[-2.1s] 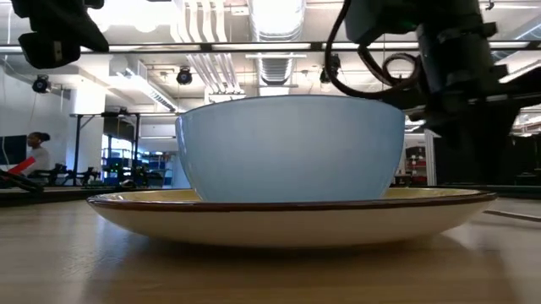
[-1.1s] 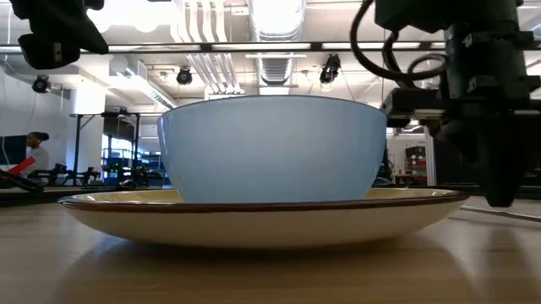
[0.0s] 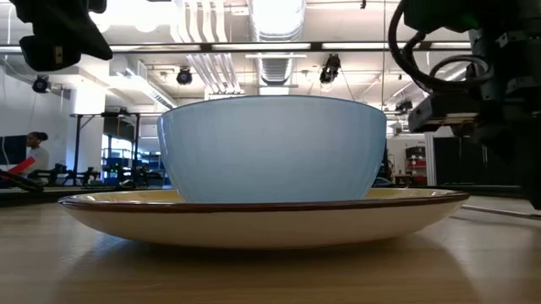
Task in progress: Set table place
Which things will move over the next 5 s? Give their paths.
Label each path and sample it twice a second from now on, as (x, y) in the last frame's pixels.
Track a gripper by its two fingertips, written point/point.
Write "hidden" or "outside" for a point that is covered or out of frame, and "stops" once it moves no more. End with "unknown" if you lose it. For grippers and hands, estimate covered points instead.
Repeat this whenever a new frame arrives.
metal table knife: (494, 213) (494, 213) (494, 213) (494, 213) (494, 213) (494, 213) (494, 213) (494, 214) (496, 212) (493, 214) (487, 223)
robot's right gripper: outside outside outside (502, 202)/(502, 202) (462, 185)/(480, 188) (458, 196)/(469, 198) (454, 201)/(469, 204) (466, 212)/(473, 213) (458, 214)/(459, 214) (449, 204)/(451, 204) (447, 225)/(456, 228)

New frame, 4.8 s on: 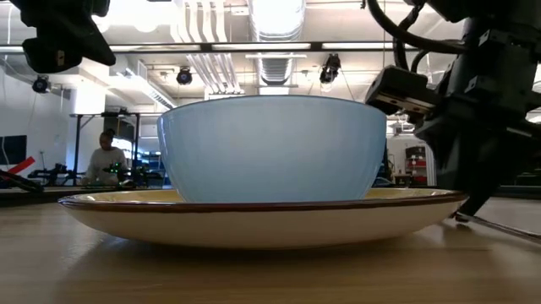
robot's left gripper: (113, 59)/(113, 59) (113, 59)/(113, 59) (113, 59)/(113, 59) (113, 59)/(113, 59) (114, 54)/(114, 54) (116, 55)/(116, 55) (130, 33)/(130, 33) (130, 21)/(130, 21) (136, 25)/(136, 25) (137, 26)/(137, 26) (145, 34)/(145, 34)
robot's right gripper: (452, 218)/(456, 219) (447, 221)/(457, 225) (440, 214)/(453, 219) (435, 165)/(453, 168) (379, 109)/(388, 111) (374, 110)/(380, 111) (380, 117)/(385, 118) (396, 172)/(396, 172) (392, 193)/(392, 193) (367, 197)/(367, 197) (336, 194)/(336, 194)

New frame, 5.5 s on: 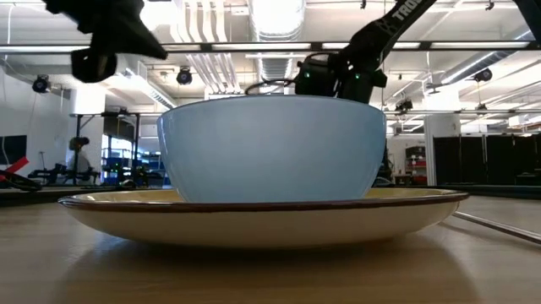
robot's left gripper: (165, 54)/(165, 54) (188, 67)/(188, 67) (204, 92)/(204, 92) (226, 130)/(226, 130) (239, 165)/(246, 152) (245, 175)/(253, 159) (261, 167)/(267, 150) (263, 164)/(266, 156) (259, 168)/(259, 168) (257, 130)/(257, 130) (190, 53)/(190, 53)
robot's right gripper: (325, 188)/(325, 188) (337, 193)/(337, 193) (343, 204)/(343, 204) (340, 204)/(340, 204) (336, 203)/(336, 203) (336, 203)/(336, 203) (335, 202)/(335, 202) (334, 202)/(334, 202) (334, 201)/(334, 201) (335, 146)/(335, 146) (361, 127)/(361, 127)

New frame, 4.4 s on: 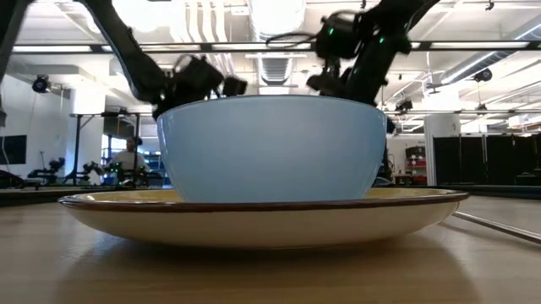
metal spoon: hidden (234, 76) (217, 86) (203, 111) (193, 123) (191, 121) (181, 125) (181, 126) (190, 134) (200, 143) (210, 152)
robot's left gripper: (259, 142)/(259, 142) (192, 64)/(192, 64) (166, 52)/(166, 52) (172, 90)/(172, 90) (160, 93)/(161, 89) (157, 82)/(158, 76) (139, 82)/(140, 76) (142, 89)/(144, 67) (129, 90)/(129, 67) (141, 5)/outside outside
robot's right gripper: (330, 152)/(330, 152) (361, 126)/(361, 126) (359, 146)/(359, 146) (362, 155)/(362, 155) (362, 155)/(362, 155) (361, 155)/(361, 155) (362, 154)/(362, 154) (354, 146)/(361, 149) (350, 145)/(360, 148) (343, 136)/(350, 140) outside

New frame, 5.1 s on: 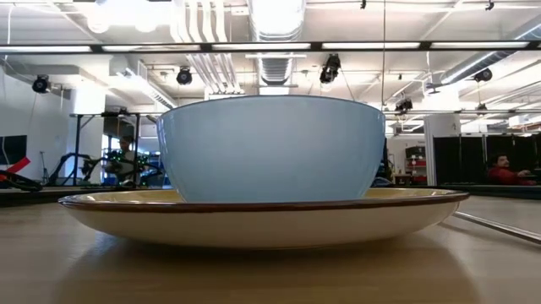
robot's left gripper: outside outside outside outside (87, 8)/outside outside (96, 8)/outside stops
robot's right gripper: outside outside outside outside/(403, 6) (430, 3)/(425, 11) (437, 14)/(433, 22) (432, 26)/(429, 33) stops

